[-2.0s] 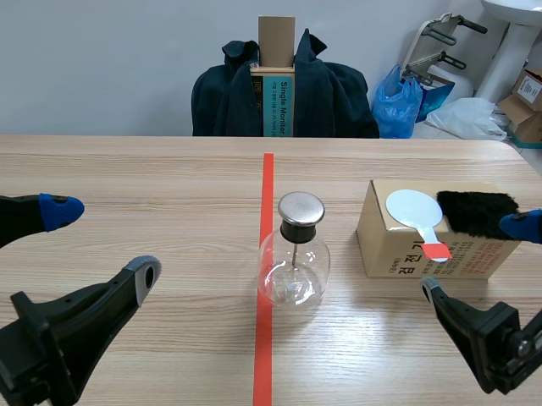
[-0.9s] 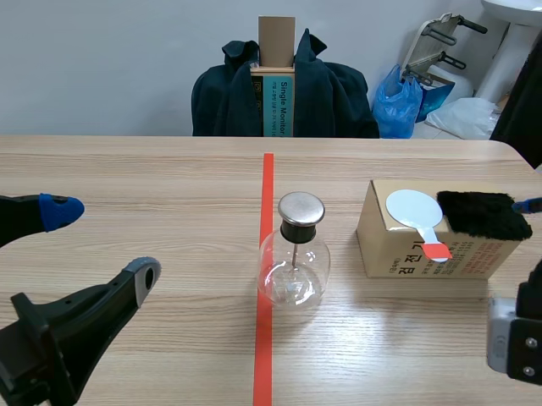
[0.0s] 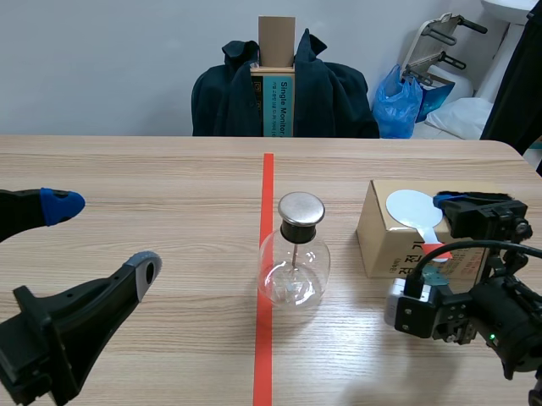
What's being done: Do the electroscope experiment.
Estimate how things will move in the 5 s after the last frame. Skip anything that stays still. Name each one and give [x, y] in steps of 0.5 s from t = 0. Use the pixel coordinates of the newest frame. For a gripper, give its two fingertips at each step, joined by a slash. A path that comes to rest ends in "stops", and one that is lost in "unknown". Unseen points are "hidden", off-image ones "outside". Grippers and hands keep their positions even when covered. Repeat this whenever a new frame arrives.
white round paddle with red-taped handle: [418, 219] [418, 219] [418, 219] [419, 222] [460, 153] hidden hidden hidden hidden [416, 101] [388, 181]
robot's left gripper: [78, 207]/[147, 254] [78, 207]/[147, 254] [78, 207]/[147, 254] [78, 207]/[147, 254] [78, 207]/[147, 254] [96, 214]/[120, 239] [179, 243]/[179, 243] [223, 263]/[223, 263] [223, 267]/[223, 267] [229, 269]/[229, 269] [229, 269]/[229, 269]
robot's right gripper: [424, 266]/[440, 201] [422, 265]/[437, 208] [425, 253]/[433, 223] [429, 248]/[430, 247] [458, 215]/[458, 214] outside outside outside outside [418, 166]/[419, 165] [411, 201]/[411, 200]

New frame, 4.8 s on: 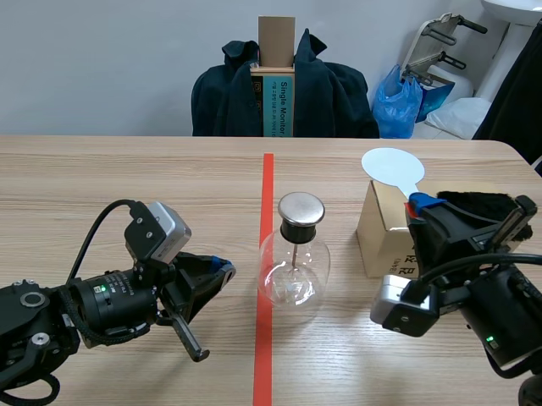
white round paddle with red-taped handle: [398, 178] [367, 189] [337, 201] [321, 211] [350, 196] [394, 180] [393, 180] [337, 201] [316, 214] [324, 211] [385, 187]
robot's right gripper: [415, 200]/[415, 199] [390, 210]/[391, 209] [362, 226]/[362, 225] [348, 239]/[348, 238] [361, 227]/[362, 226] [418, 199]/[418, 198] [412, 201]/[412, 200] [361, 227]/[362, 226] [347, 240]/[347, 239] [347, 240]/[347, 239] [397, 207]/[397, 206]

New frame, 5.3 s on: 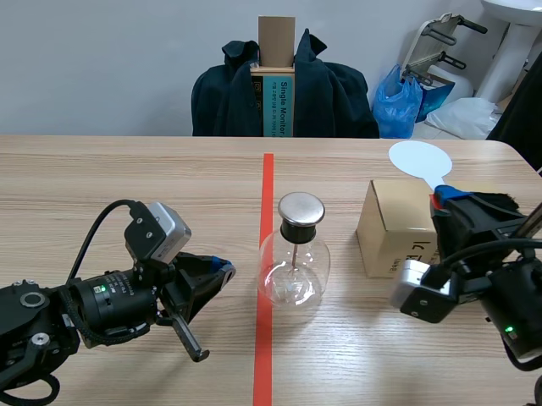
white round paddle with red-taped handle: [425, 171] [509, 80] hidden hidden hidden hidden hidden [473, 228] [495, 230] [515, 230] [508, 229]
robot's left gripper: [229, 269]/[229, 269] [229, 269]/[229, 269] [217, 272]/[217, 272] [119, 266]/[124, 273] [100, 229]/[153, 303] [101, 231]/[153, 306] stops
robot's right gripper: [442, 191]/[443, 190] outside outside outside outside outside [515, 231]/[516, 230] [513, 249]/[514, 248] [528, 254]/[529, 253] [485, 257]/[486, 256] [507, 258]/[508, 257]

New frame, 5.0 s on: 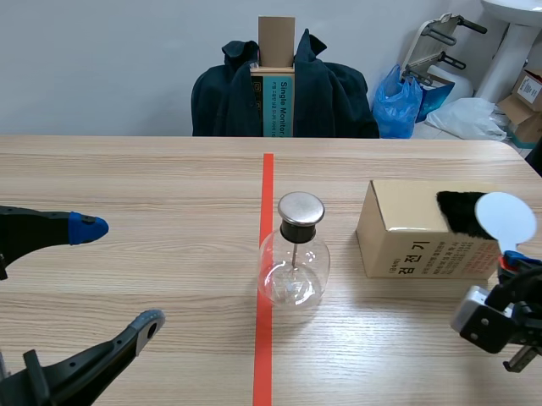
white round paddle with red-taped handle: [508, 229] [481, 226] [492, 227] [472, 225] [492, 226] [511, 227] hidden hidden hidden hidden [385, 136]
robot's left gripper: [101, 232]/[153, 307] [101, 232]/[153, 307] [101, 232]/[153, 307] [101, 232]/[153, 307] [101, 232]/[153, 307] [101, 232]/[153, 307] [106, 249]/[145, 301] [205, 282]/[205, 282] [229, 277]/[229, 277] stops
robot's right gripper: [507, 258]/[508, 257] [493, 252]/[494, 251] [489, 253]/[490, 252] [500, 252]/[501, 251] [494, 252]/[495, 250] outside outside outside outside [457, 56]/[459, 54] [396, 164]/[397, 163]

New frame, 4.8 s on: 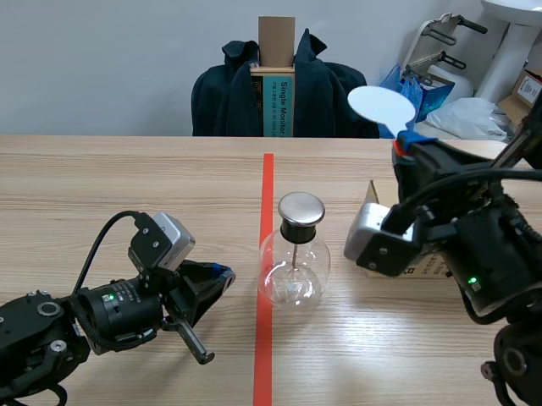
white round paddle with red-taped handle: [387, 116] [381, 176] [362, 186] [329, 195] [303, 207] [297, 215] [322, 203] [354, 181] [351, 183] [317, 200] [309, 211]
robot's right gripper: [402, 141]/[402, 139] [395, 200]/[395, 199] [382, 204]/[382, 202] [351, 218]/[352, 217] [331, 232]/[331, 231] [324, 242]/[324, 241] [347, 223]/[347, 222] [379, 201]/[379, 200] [371, 205]/[372, 204] [341, 226]/[341, 225] [336, 236]/[336, 235]

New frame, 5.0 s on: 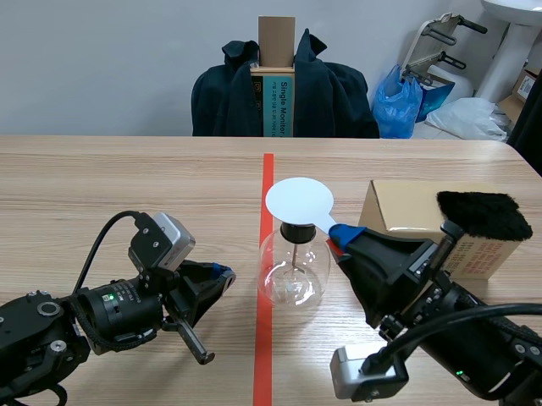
white round paddle with red-taped handle: [307, 211] [324, 201] [391, 178] [360, 188] [333, 198] [327, 200] [327, 200] [327, 200] [362, 187] [365, 187] [342, 196]
robot's right gripper: [336, 235]/[337, 234] [351, 224]/[351, 223] [407, 200]/[407, 199] [385, 207]/[386, 206] [354, 222]/[354, 221] [352, 224]/[352, 223] [352, 224]/[352, 223] [352, 224]/[352, 223] [370, 213]/[371, 212] [423, 197]/[424, 196] [374, 211]/[375, 210]

